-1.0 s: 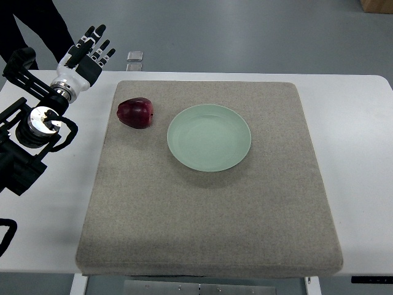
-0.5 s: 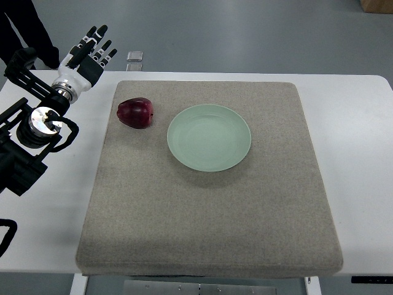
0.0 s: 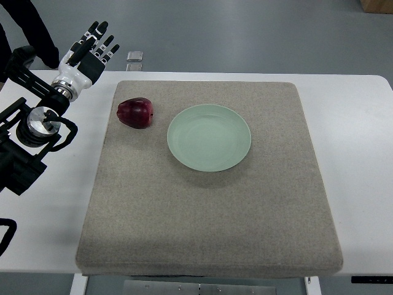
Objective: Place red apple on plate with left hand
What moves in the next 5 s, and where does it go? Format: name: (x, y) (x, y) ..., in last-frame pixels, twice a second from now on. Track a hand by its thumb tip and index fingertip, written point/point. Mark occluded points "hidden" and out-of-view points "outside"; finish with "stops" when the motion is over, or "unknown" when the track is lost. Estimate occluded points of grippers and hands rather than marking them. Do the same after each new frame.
black and white robot hand: (106, 23)/(96, 23) (104, 21)/(94, 20) (124, 24)/(114, 12) (144, 28)/(134, 5) (164, 39)/(160, 2) (165, 71)/(176, 30) (146, 101)/(168, 57) (127, 113)/(152, 72) (122, 122)/(146, 85) (133, 130)/(155, 97) (138, 131)/(156, 102)

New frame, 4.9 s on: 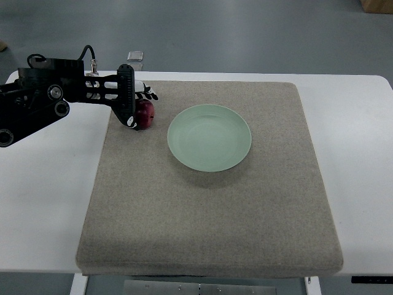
red apple: (137, 114) (135, 116) (144, 104) (171, 102) (204, 116) (206, 129) (203, 129) (202, 130) stops
black and white robot hand: (138, 129)/(157, 99) (136, 135)/(154, 109) (147, 123)/(162, 98) (173, 122)/(189, 97) (203, 136)/(223, 112) (205, 149)/(225, 125) (203, 149)/(222, 125) (203, 150)/(227, 118) (203, 128)/(230, 88) (193, 72)/(205, 18) (158, 17)/(138, 3)

